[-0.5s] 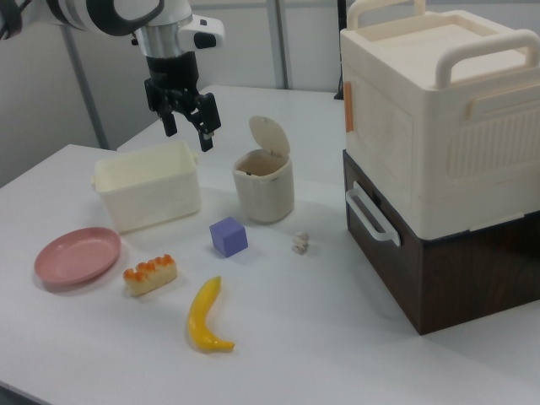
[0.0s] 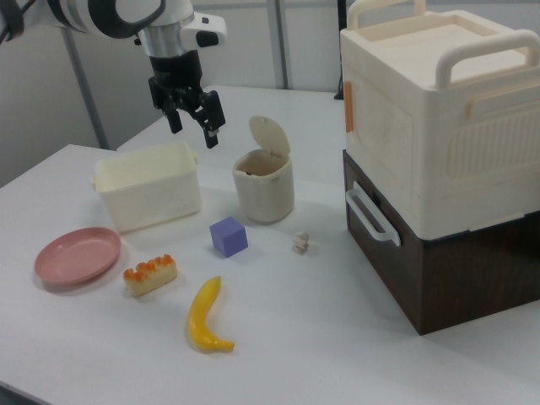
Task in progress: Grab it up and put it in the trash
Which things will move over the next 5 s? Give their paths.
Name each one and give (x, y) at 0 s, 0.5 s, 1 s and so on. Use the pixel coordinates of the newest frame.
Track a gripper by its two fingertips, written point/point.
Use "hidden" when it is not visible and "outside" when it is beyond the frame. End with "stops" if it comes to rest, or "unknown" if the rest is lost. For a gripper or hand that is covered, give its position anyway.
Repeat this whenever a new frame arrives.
black robot gripper: (177, 132)/(212, 146) (179, 134)/(213, 148) (180, 136)/(215, 151) (185, 141)/(218, 154) (190, 147)/(223, 157) (211, 160)/(240, 169) (242, 181)/(267, 188) (264, 211)/(288, 217) (275, 220)/(295, 225) (286, 229)/(303, 233) (295, 233)/(309, 236)

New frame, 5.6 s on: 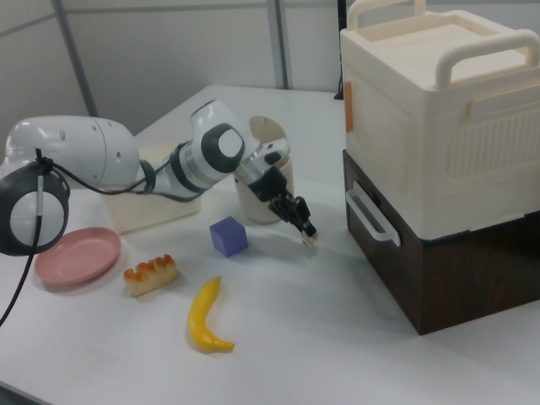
crumpled white paper: (310, 241) (271, 199) (253, 174) (254, 163) (255, 155) hidden hidden hidden hidden hidden hidden
black robot gripper: (305, 232)/(313, 235) (267, 192)/(276, 196) (250, 168)/(258, 172) (252, 157)/(259, 161) (251, 152)/(259, 155) (245, 157)/(259, 160) (220, 145)/(243, 152) (195, 134)/(227, 144) (175, 126)/(214, 139) (168, 129)/(206, 143) (162, 132)/(199, 147)

